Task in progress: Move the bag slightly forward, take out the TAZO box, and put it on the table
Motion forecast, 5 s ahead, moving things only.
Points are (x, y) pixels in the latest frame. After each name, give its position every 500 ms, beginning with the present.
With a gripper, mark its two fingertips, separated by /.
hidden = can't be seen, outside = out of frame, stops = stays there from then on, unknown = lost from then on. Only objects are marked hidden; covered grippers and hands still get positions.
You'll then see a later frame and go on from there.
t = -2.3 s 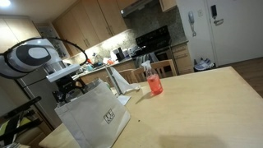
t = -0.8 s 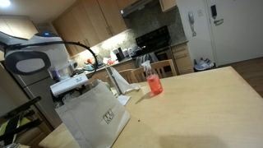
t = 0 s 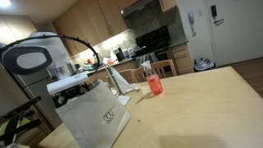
gripper: (87, 102)/(69, 111) (88, 104)/(71, 113) (93, 110)/(76, 119) (99, 110)/(82, 119) (99, 104)/(83, 113) (98, 100)/(83, 109) (100, 106)/(85, 115) (102, 107)/(87, 115) (103, 107)/(88, 115) (104, 105)/(89, 113) (106, 101)/(92, 108)

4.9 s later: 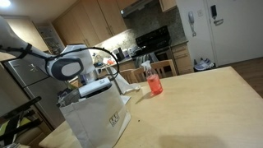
gripper: (106, 101)/(92, 108) (108, 99)/(94, 106) (111, 96)/(98, 103) (112, 95)/(98, 103) (115, 93)/(102, 101) (120, 95)/(106, 104) (125, 100)/(110, 108) (121, 106)/(105, 114) (115, 112)/(98, 119) (113, 112)/(96, 119) (109, 110)/(92, 118)

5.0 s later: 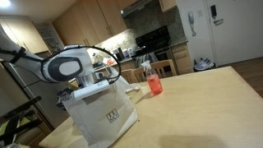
gripper: (109, 110)/(92, 118) (106, 107)/(90, 116) (108, 103)/(92, 113) (108, 100)/(94, 110) (109, 99)/(95, 110) (114, 96)/(100, 107) (115, 97)/(100, 107) (115, 101)/(100, 112) (114, 104)/(99, 114) (111, 105)/(96, 115) (106, 105)/(92, 115)

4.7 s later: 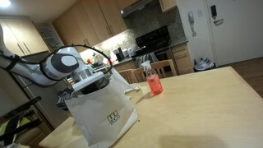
gripper: (109, 105)/(94, 115) (106, 105)/(92, 115) (106, 105)/(91, 115) (106, 104)/(92, 115) (103, 97)/(90, 108) (102, 95)/(88, 107) (103, 95)/(90, 108) (106, 92)/(94, 106) (109, 90)/(98, 105) (109, 91)/(98, 105) (111, 93)/(100, 107)

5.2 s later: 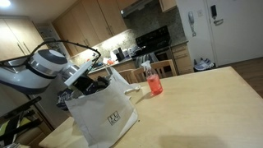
gripper: (112, 93)/(101, 107) (112, 93)/(101, 107) (111, 93)/(99, 108) (107, 95)/(96, 109) (104, 94)/(92, 109) (103, 96)/(91, 111) (104, 98)/(92, 114) (106, 102)/(93, 118) (109, 107)/(95, 123) (111, 113)/(96, 129) (112, 115)/(98, 131)

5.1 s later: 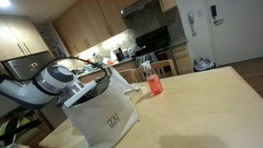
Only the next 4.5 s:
white canvas tote bag: (101, 113) (101, 113) (101, 113) (101, 113) (101, 113) (101, 113) (102, 113) (103, 112) (104, 111) (106, 110)
gripper: (112, 115)/(98, 130) (110, 112)/(97, 127) (110, 108)/(97, 123) (110, 106)/(98, 121) (112, 107)/(100, 121) (114, 108)/(102, 122) (115, 108)/(103, 122) (116, 109)/(106, 121) (115, 109)/(112, 113) (115, 109)/(113, 112)

